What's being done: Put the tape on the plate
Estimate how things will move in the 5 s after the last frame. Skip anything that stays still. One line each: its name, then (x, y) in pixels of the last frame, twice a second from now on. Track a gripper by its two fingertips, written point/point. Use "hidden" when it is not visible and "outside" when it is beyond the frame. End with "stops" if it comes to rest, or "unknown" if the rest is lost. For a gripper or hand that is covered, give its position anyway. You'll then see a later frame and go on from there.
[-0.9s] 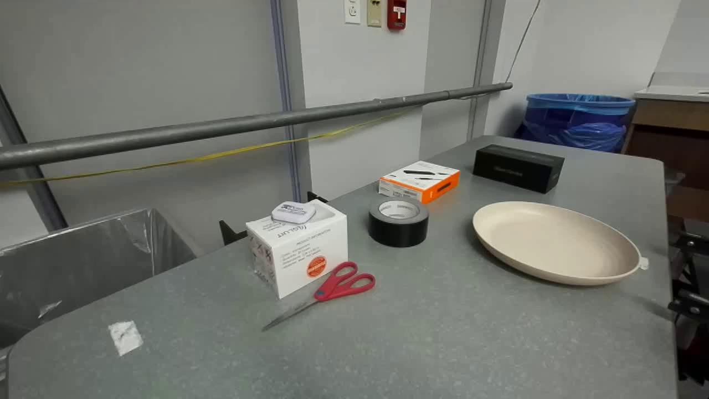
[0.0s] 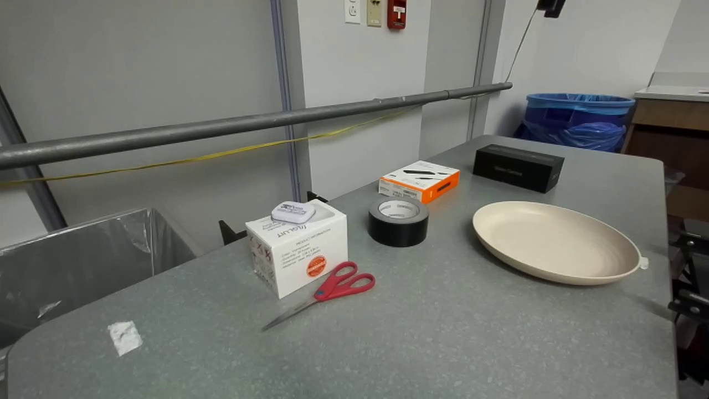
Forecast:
black duct tape roll: (399, 222) (399, 222) (399, 222) (399, 222) (399, 222) (399, 222) (395, 217) (410, 187) (474, 167) (514, 198) (535, 223)
robot gripper: (552, 17)/(543, 10) (509, 61)/(513, 57) (477, 101)/(489, 95) (439, 156)/(455, 140) (409, 198)/(426, 178) (404, 209)/(416, 193) (402, 204)/(408, 198) (417, 175)/(422, 168) (476, 152)/(479, 147) (514, 182)/(514, 176) (536, 205)/(534, 197)

